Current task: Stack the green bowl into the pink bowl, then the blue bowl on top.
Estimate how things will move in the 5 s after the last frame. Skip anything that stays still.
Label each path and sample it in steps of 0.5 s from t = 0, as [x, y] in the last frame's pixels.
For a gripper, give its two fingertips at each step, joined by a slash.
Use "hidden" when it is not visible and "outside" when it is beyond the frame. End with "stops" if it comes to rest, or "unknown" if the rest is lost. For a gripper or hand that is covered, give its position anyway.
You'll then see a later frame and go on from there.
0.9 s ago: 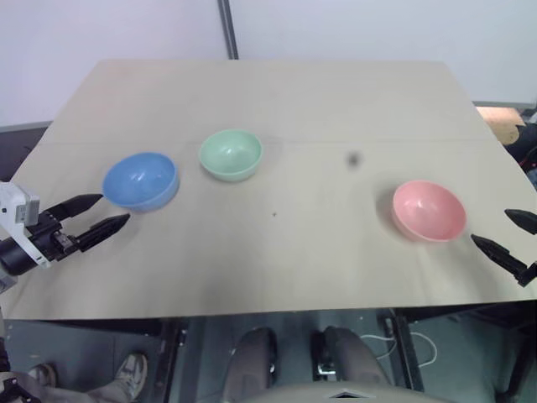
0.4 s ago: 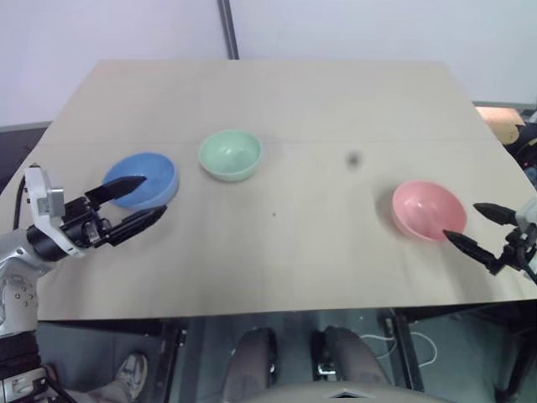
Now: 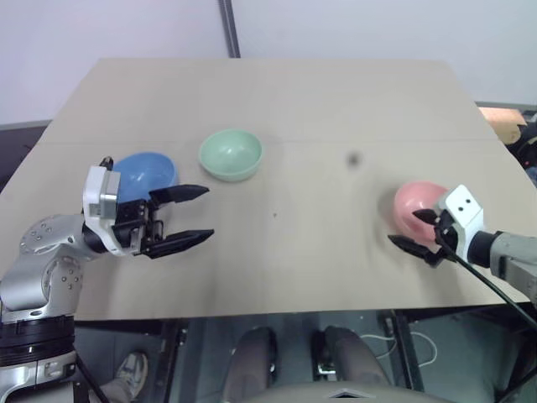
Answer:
pink bowl: [429, 212] [429, 205] [323, 197] [308, 199] stops
green bowl: [231, 155] [231, 155] [231, 155] [231, 155] [231, 155] [231, 155] [255, 140] [292, 166] [308, 196] stops
blue bowl: [140, 181] [140, 181] [140, 181] [140, 181] [140, 181] [140, 181] [140, 181] [140, 181] [135, 181] [122, 180] [109, 178]
left gripper: [210, 190]/[215, 231] [222, 187]/[229, 228] [195, 167]/[216, 191] [188, 170]/[219, 192] [222, 160]/[235, 187] [236, 162]/[246, 186] [263, 158]/[269, 174] [300, 169]/[297, 191] [290, 170]/[281, 207] [216, 172]/[216, 198] [143, 174]/[152, 190]
right gripper: [412, 212]/[388, 236] [409, 212]/[396, 218] [311, 215]/[302, 224] [306, 196]/[297, 225] [357, 171]/[338, 196] [386, 161]/[357, 192] [392, 165]/[362, 196] [411, 169]/[378, 198] [414, 170]/[381, 199] [394, 169]/[365, 201] [373, 168]/[350, 202]

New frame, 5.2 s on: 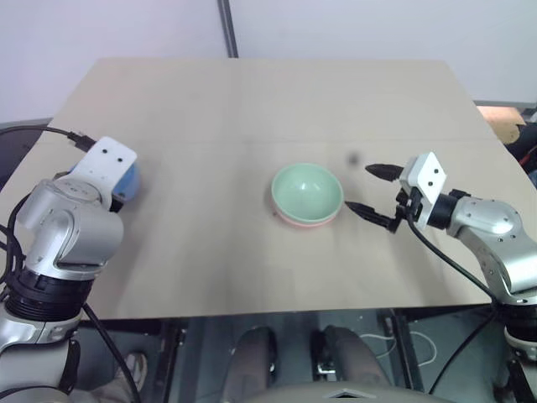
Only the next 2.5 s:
blue bowl: [104, 178] [96, 177] [121, 164] [239, 139] [291, 175] [306, 184]
left gripper: [114, 175]/[126, 186] [118, 184]/[127, 191] [146, 176]/[155, 185] [247, 157]/[252, 169] [291, 174]/[282, 201] [305, 175]/[295, 207]
right gripper: [365, 168]/[344, 202] [358, 166]/[339, 203] [348, 162]/[329, 204] [351, 160]/[329, 201] [387, 159]/[356, 196] [402, 161]/[368, 197]

